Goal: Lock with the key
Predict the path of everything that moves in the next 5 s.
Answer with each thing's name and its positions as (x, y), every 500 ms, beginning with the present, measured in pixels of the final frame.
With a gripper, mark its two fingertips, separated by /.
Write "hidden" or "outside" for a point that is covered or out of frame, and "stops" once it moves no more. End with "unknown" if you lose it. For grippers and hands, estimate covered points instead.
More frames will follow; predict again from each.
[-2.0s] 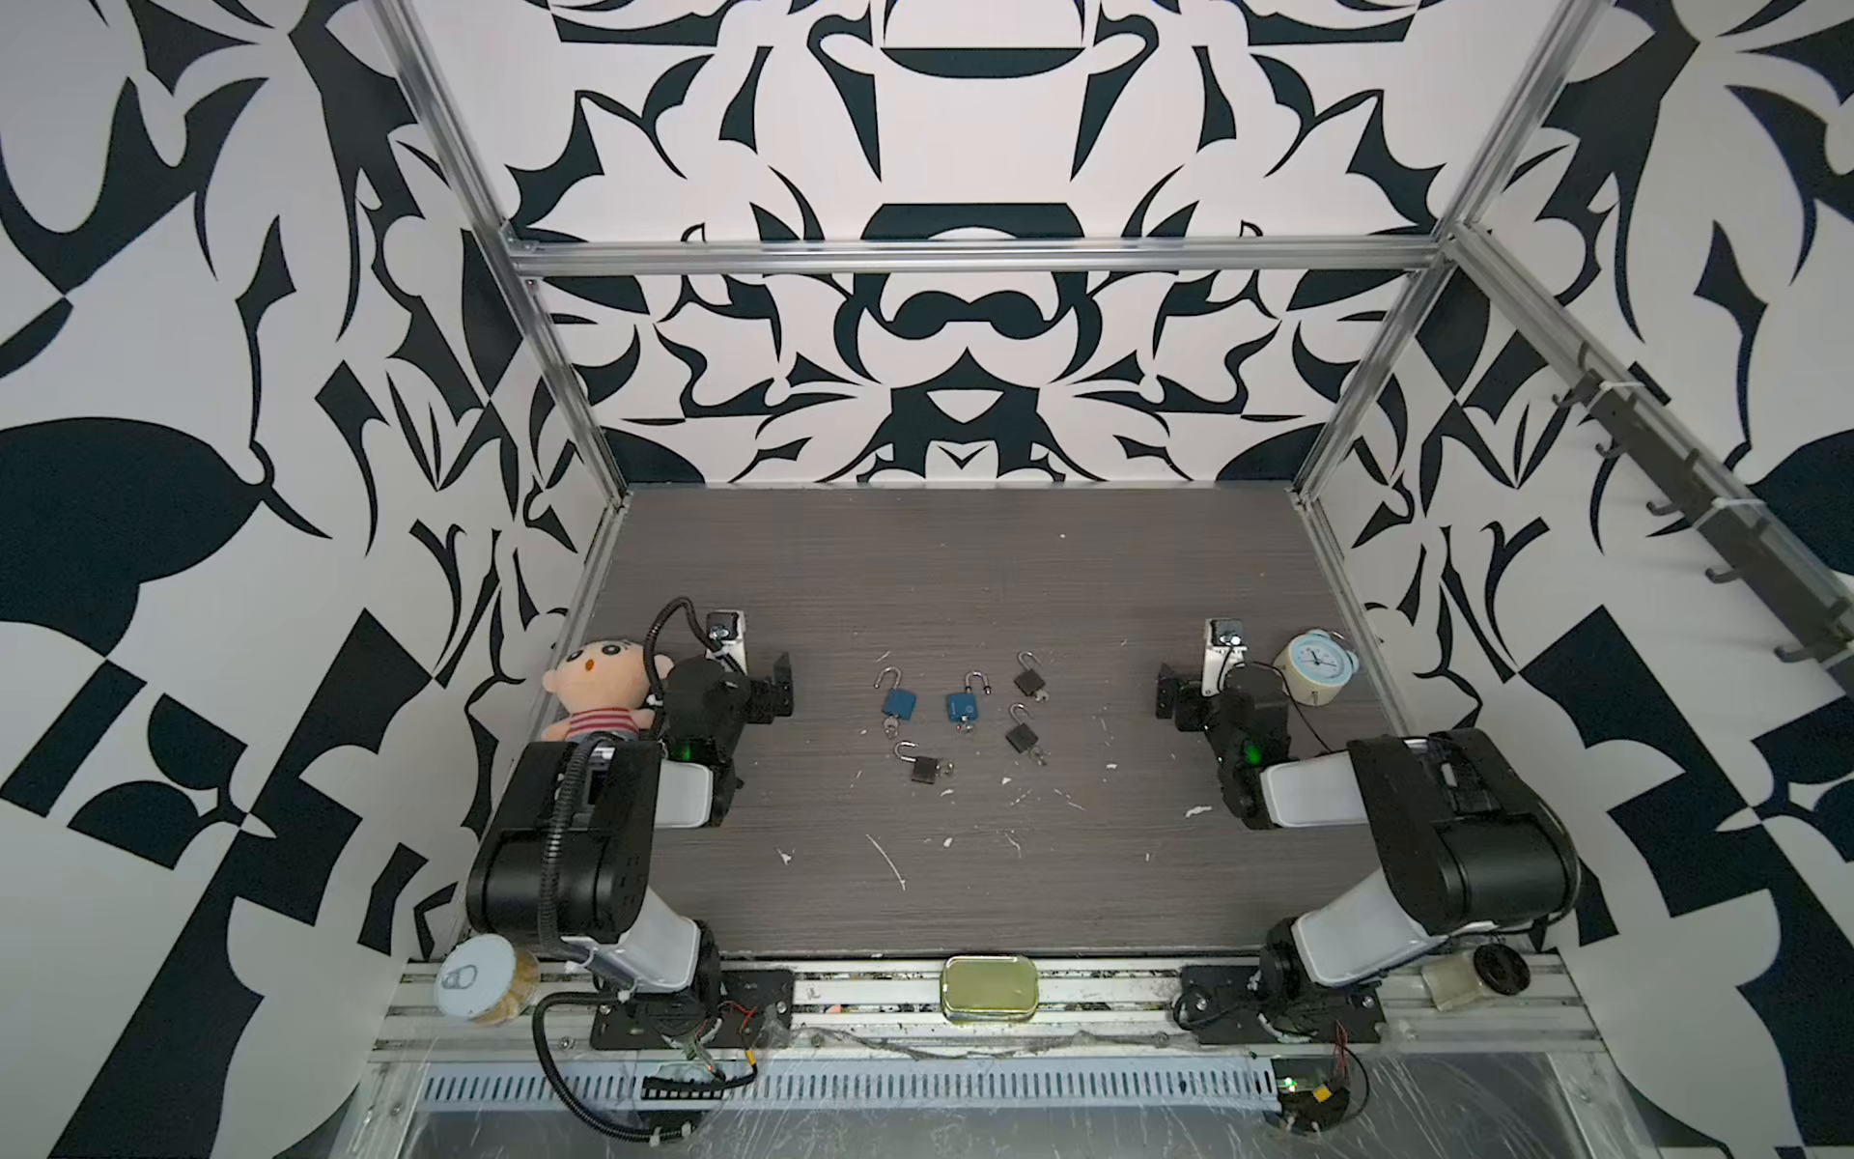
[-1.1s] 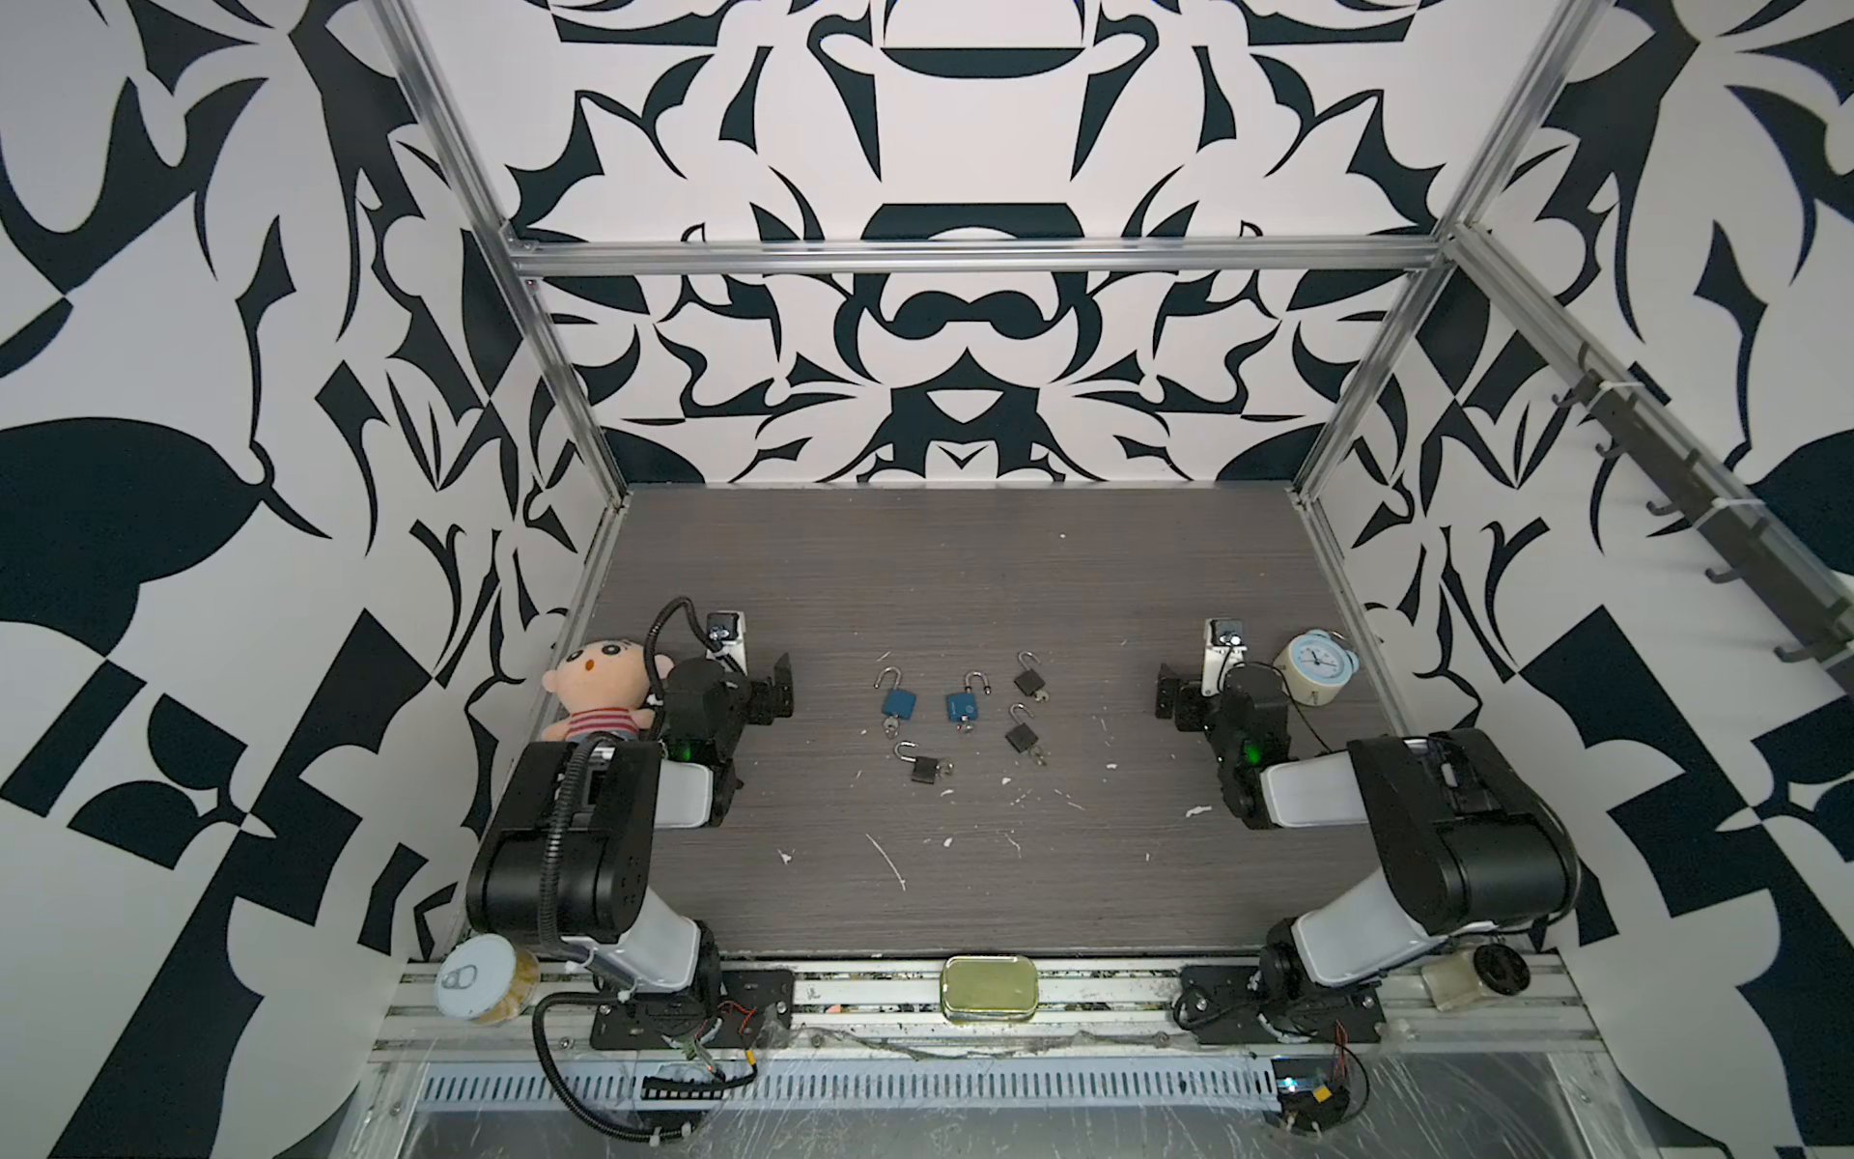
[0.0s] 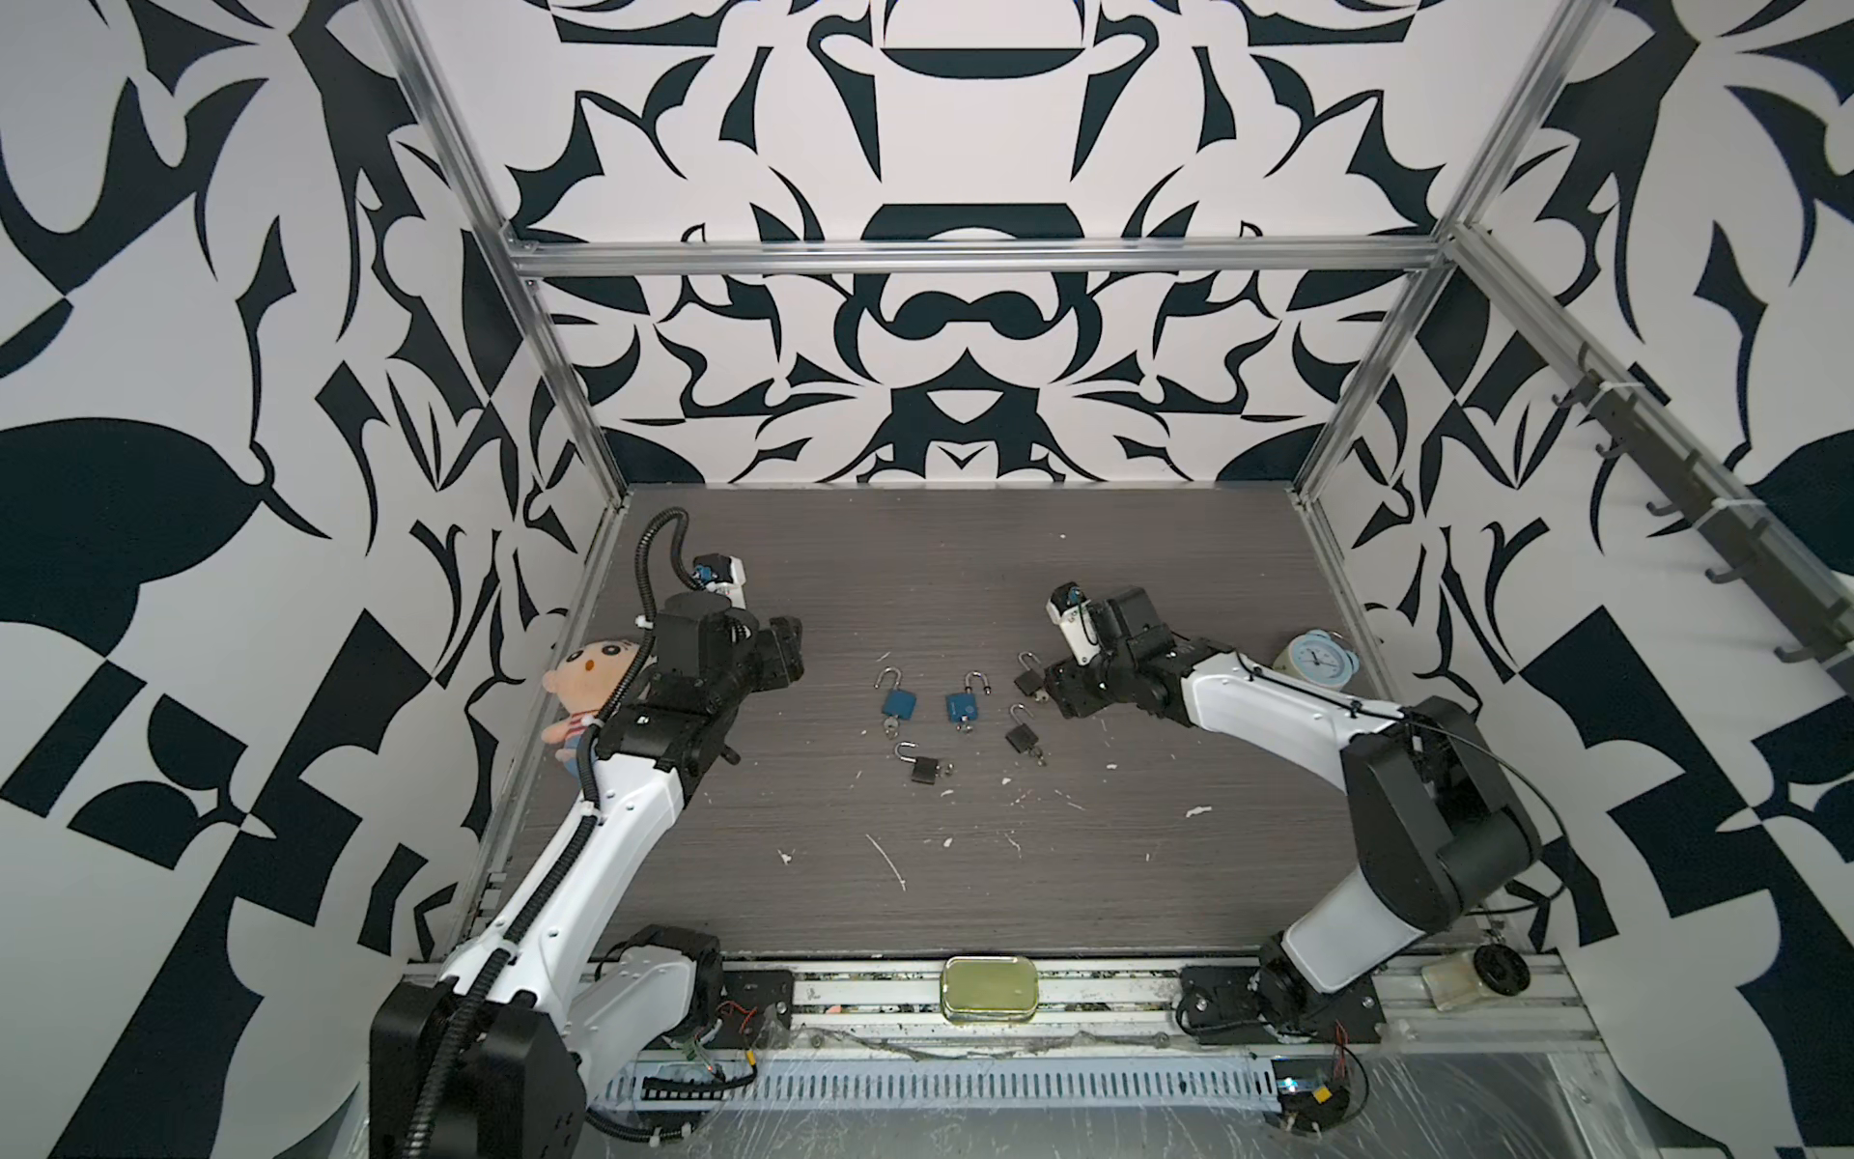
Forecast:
robot's left gripper: (748, 631)/(797, 623) (757, 639)/(803, 631) (756, 643)/(803, 635) (756, 644)/(802, 637) (768, 658)/(809, 652) (826, 667)/(860, 665) (875, 666)/(900, 662) (911, 672)/(932, 669) (921, 668)/(938, 666) (926, 671)/(939, 669) (938, 667)/(940, 667)
robot's right gripper: (1048, 685)/(1089, 665) (1015, 692)/(1046, 673) (1016, 688)/(1040, 674) (1020, 685)/(1035, 676) (1007, 680)/(1022, 668) (961, 691)/(975, 674) (937, 712)/(950, 694) stops

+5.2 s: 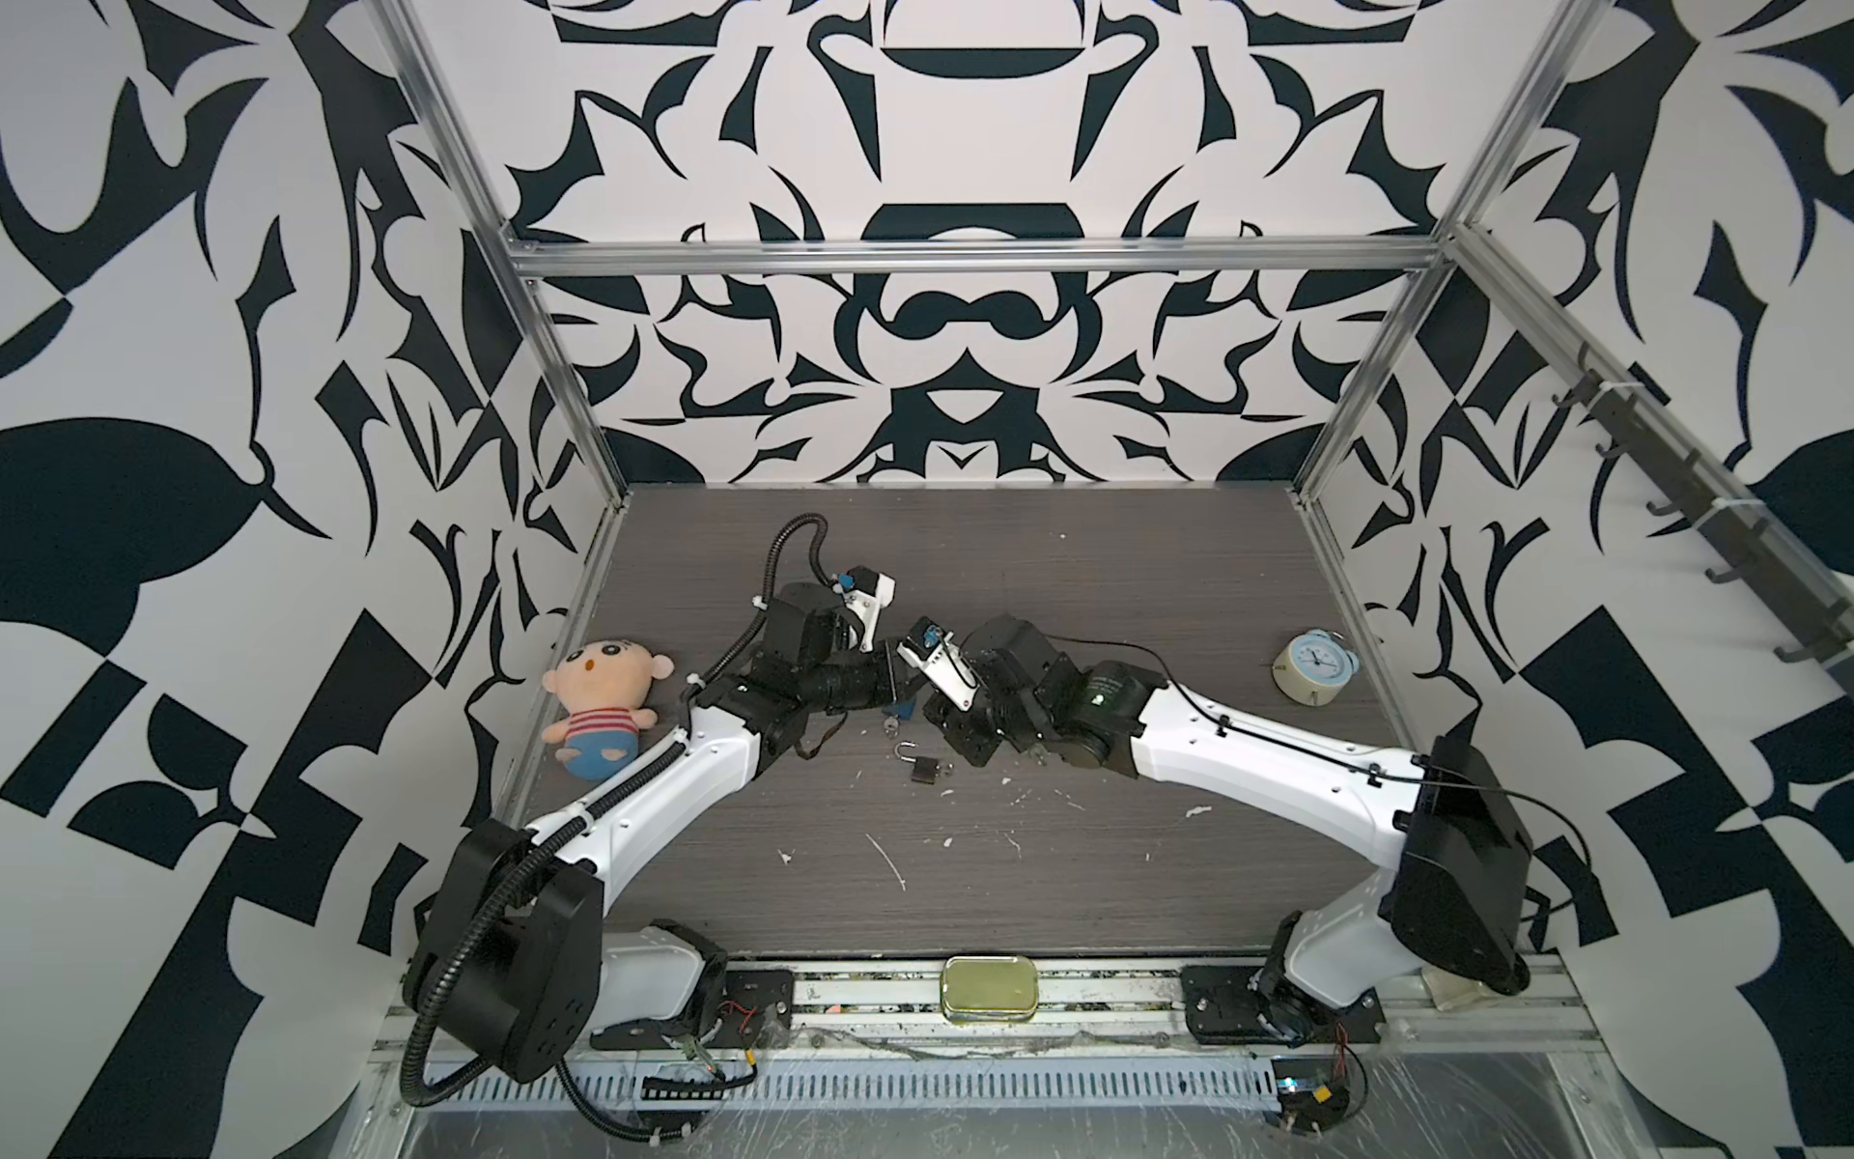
black padlock: hidden hidden (916, 667) (923, 673) (929, 677) (929, 678) (939, 683) (958, 713) (961, 746) stops
silver key: hidden hidden (942, 687) hidden hidden hidden hidden hidden (988, 775) stops
robot's left gripper: (938, 666)/(940, 666) (918, 637)/(920, 637) (914, 637)/(915, 636) (932, 648)/(933, 648) (935, 648)/(937, 648) (936, 649)/(938, 648) (928, 652)/(932, 651) (896, 663)/(917, 667) (940, 684)/(956, 692) (945, 705)/(959, 713) (939, 711)/(952, 721)
robot's right gripper: (927, 715)/(940, 697) (944, 690)/(977, 659) (960, 695)/(983, 676) (939, 706)/(957, 686) (934, 689)/(946, 676) (930, 691)/(937, 682) (926, 697)/(931, 690) (960, 739)/(964, 733) (960, 770)/(963, 766) stops

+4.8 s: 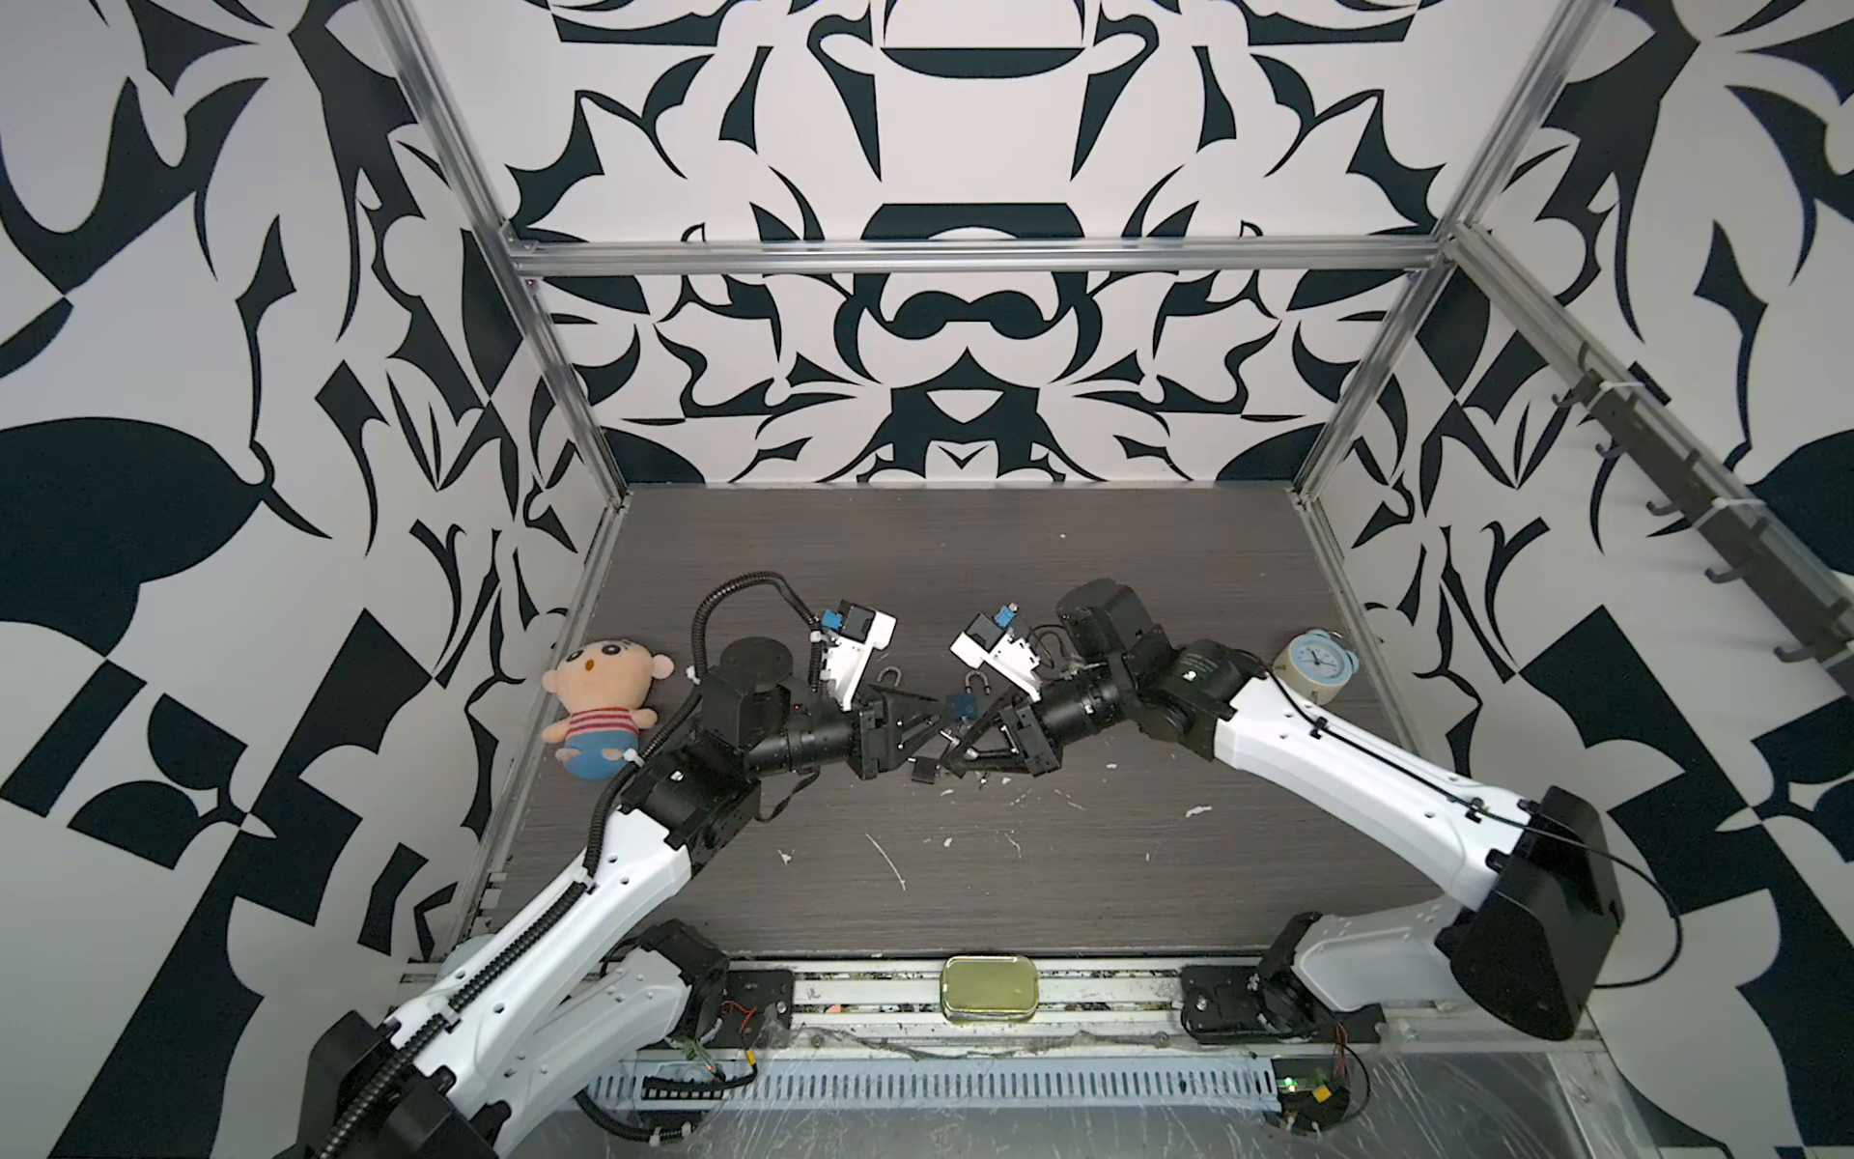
silver key: (985, 771) (985, 765) (985, 763) (985, 762) (985, 759) (987, 759) (985, 756) (982, 756) (980, 756) (974, 748) (967, 737)

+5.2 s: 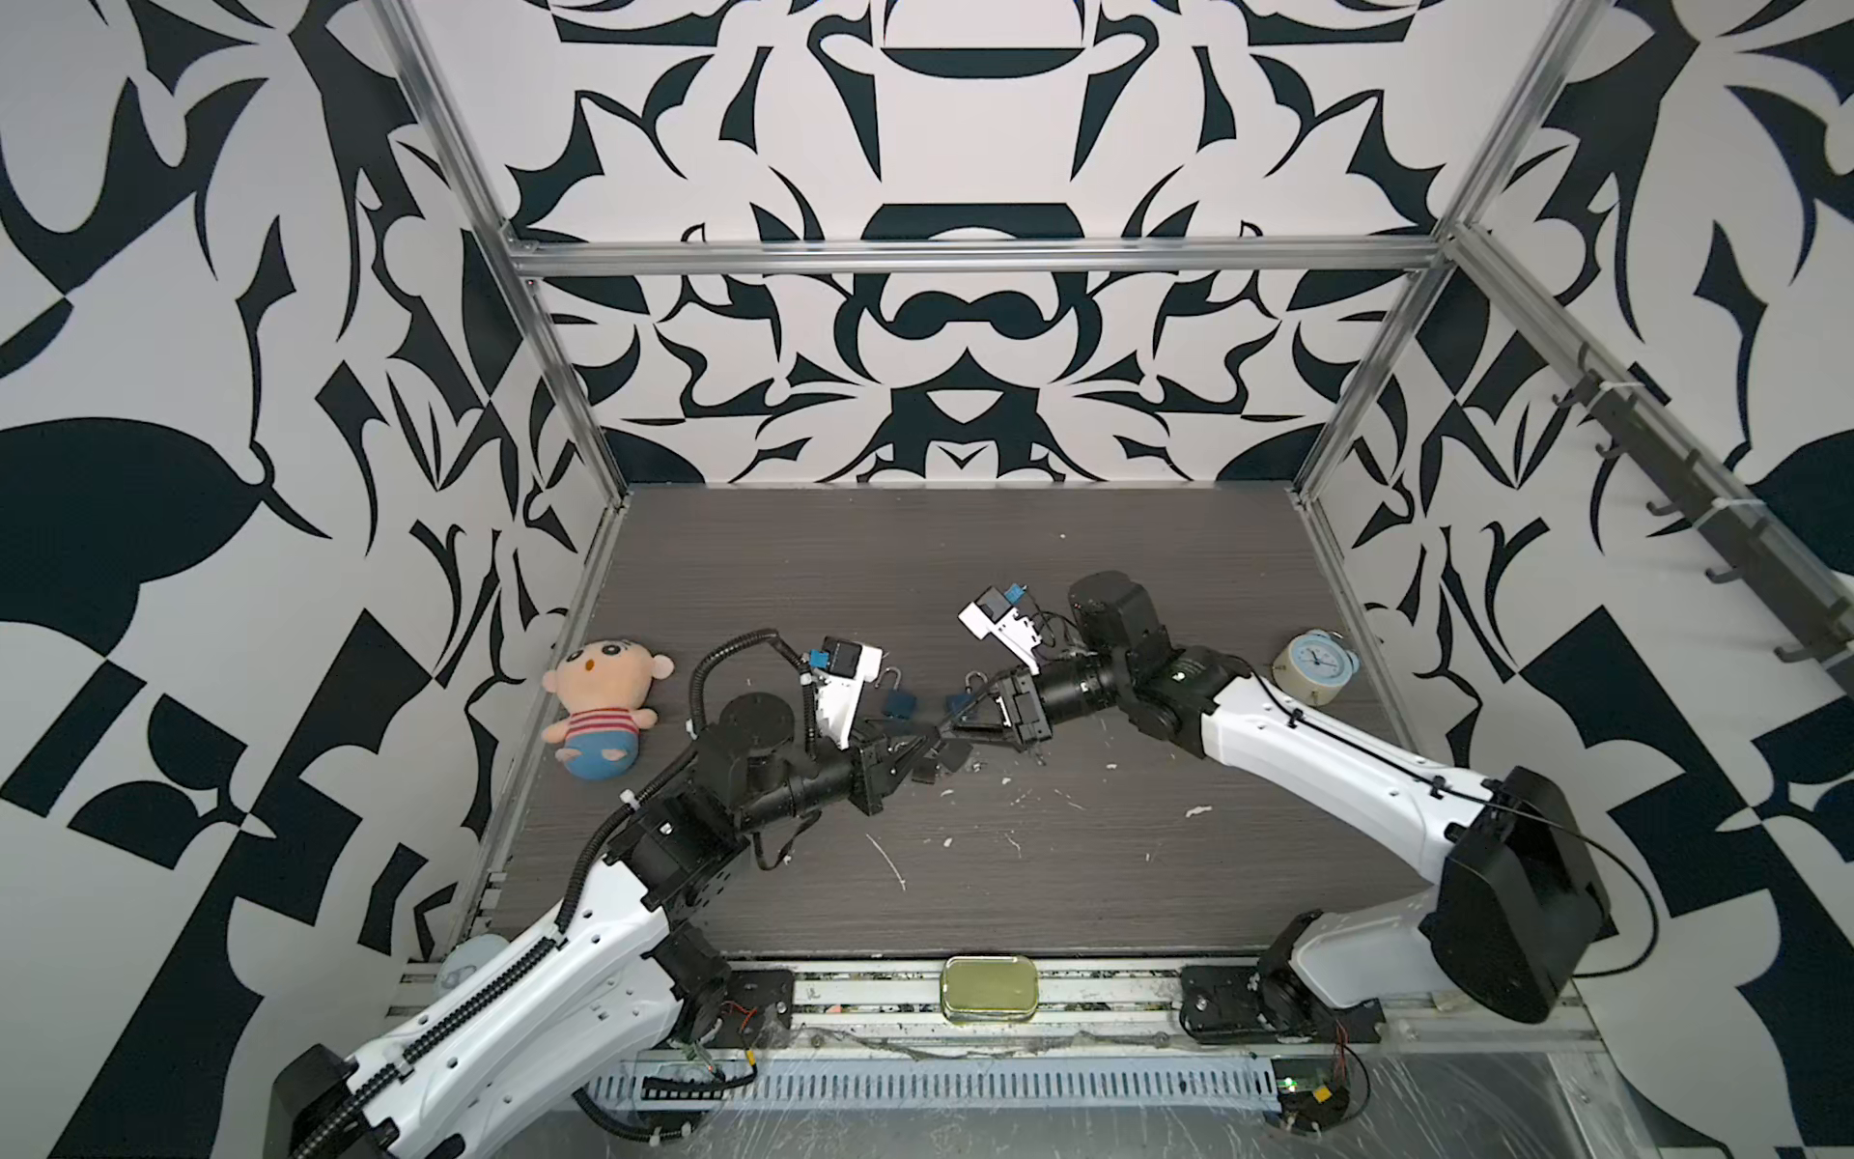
black padlock: (947, 748) (946, 733) (944, 721) (944, 716) (943, 708) (940, 704) (935, 704) (929, 697) (916, 669) (969, 668) (1066, 666)
silver key: (965, 733) (968, 735) (970, 736) (970, 733) (967, 726) (963, 724) (959, 724) (961, 723) (980, 719) (1076, 669) (1175, 628)
robot's left gripper: (936, 732)/(939, 734) (927, 715)/(929, 716) (935, 698)/(937, 698) (932, 692)/(934, 693) (929, 686)/(931, 686) (924, 680)/(926, 680) (914, 679)/(916, 679) (911, 682)/(913, 682) (896, 653)/(898, 652) (944, 658)/(946, 657) (1073, 648)/(1075, 648)
robot's right gripper: (940, 731)/(946, 724) (962, 715)/(966, 708) (964, 723)/(965, 716) (963, 725)/(964, 717) (962, 723)/(962, 719) (960, 723)/(960, 722) (959, 719)/(959, 718) (960, 719)/(960, 719) (982, 741)/(982, 741) (1073, 665)/(1073, 665) (1188, 627)/(1189, 628)

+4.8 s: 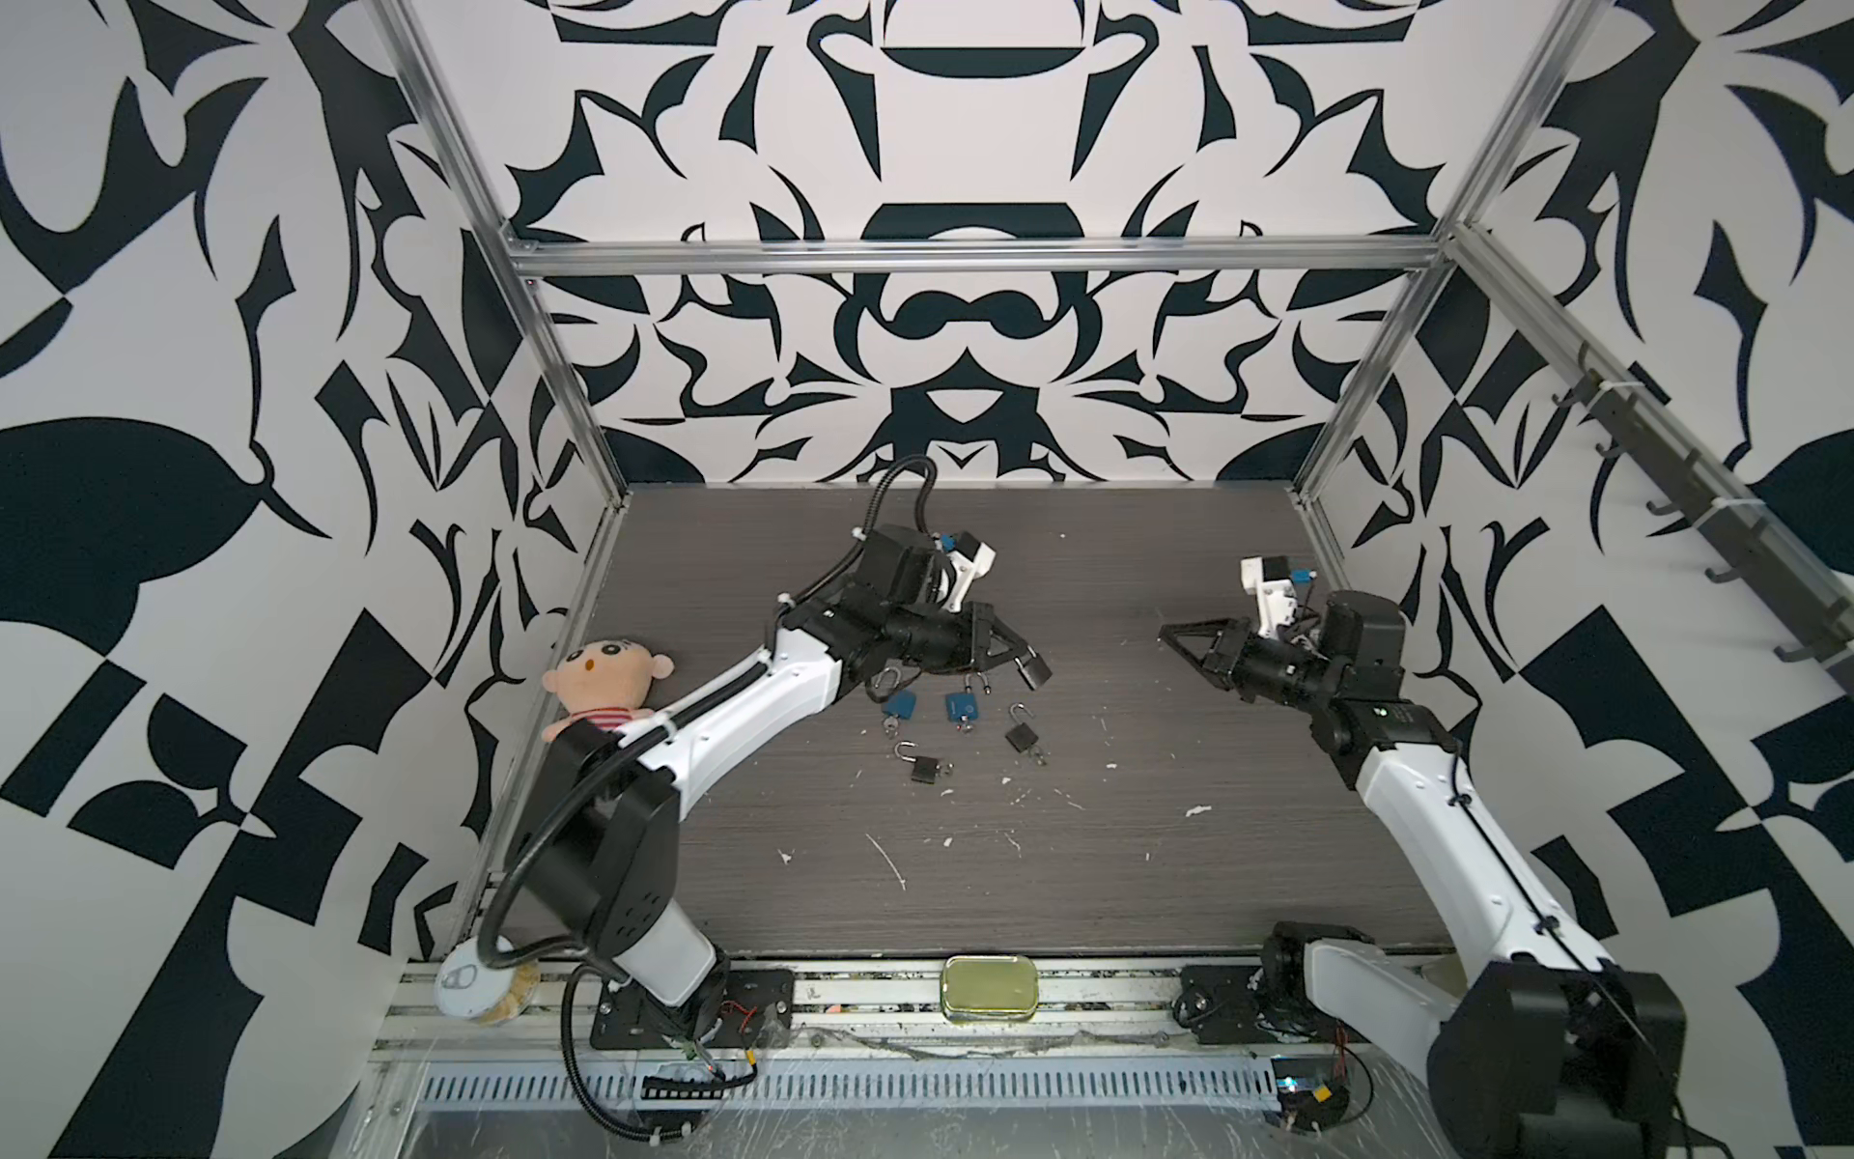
black padlock: (1031, 666) (1118, 666) (1132, 696) (1130, 702) (1129, 704) (1127, 704) (1127, 704) (1127, 704) (1127, 704) hidden hidden
silver key: (1164, 629) (1191, 626) (1188, 634) (1185, 642) (1185, 656) (1166, 685) (1153, 691) (1144, 695) (1141, 695) hidden hidden
robot's left gripper: (1025, 650)/(1027, 649) (1117, 651)/(1120, 650) (1132, 681)/(1134, 681) (1130, 687)/(1132, 686) (1117, 682)/(1134, 678) (1085, 636)/(1102, 632) (1035, 613)/(1052, 610) (1025, 625)/(1041, 622) (1018, 626)/(1035, 623) (973, 636)/(991, 633) (905, 684)/(925, 679)
robot's right gripper: (1162, 632)/(1162, 632) (1191, 630)/(1191, 631) (1191, 637)/(1192, 638) (1190, 645)/(1190, 646) (1190, 663)/(1191, 664) (1165, 689)/(1166, 689) (1154, 697)/(1155, 697) (1144, 701)/(1149, 704) (1145, 697)/(1156, 703) (1110, 688)/(1127, 689) (1035, 726)/(1064, 714)

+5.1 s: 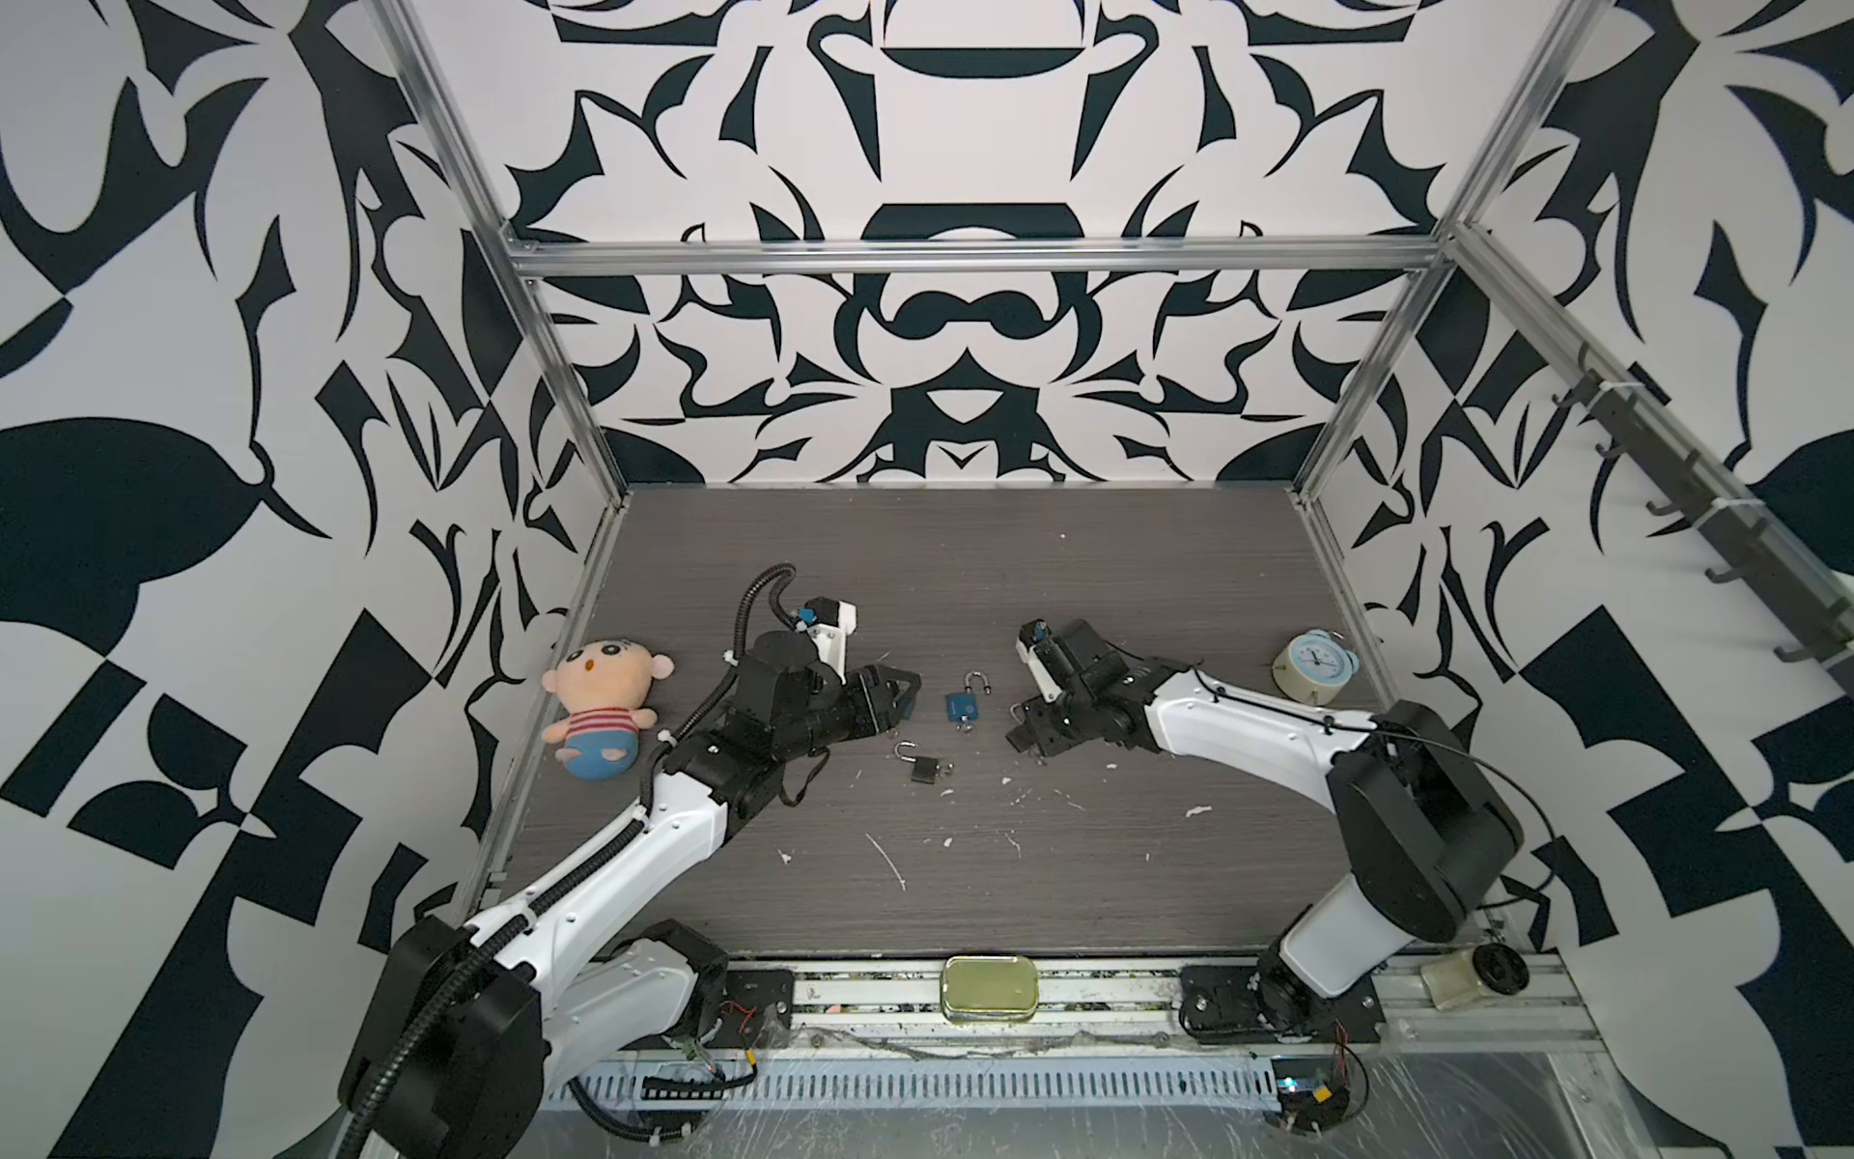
black padlock: (1023, 736) hidden hidden hidden hidden hidden hidden hidden hidden hidden (968, 701)
robot's left gripper: (897, 684)/(918, 679) (886, 686)/(908, 681) (885, 686)/(907, 681) (884, 688)/(906, 682) (894, 709)/(916, 702) (934, 714)/(953, 708) (948, 713)/(960, 709) (958, 713)/(959, 712) (958, 706)/(959, 706) (952, 690)/(953, 689) (962, 682)/(963, 681)
robot's right gripper: (1027, 728)/(1056, 715) (1006, 740)/(1034, 723) (1009, 744)/(1032, 728) (1010, 742)/(1026, 731) (972, 737)/(986, 722) (946, 754)/(960, 738) (941, 754)/(955, 738) (943, 748)/(950, 739) (932, 744)/(942, 731) (982, 730)/(1001, 714) (973, 726)/(989, 709)

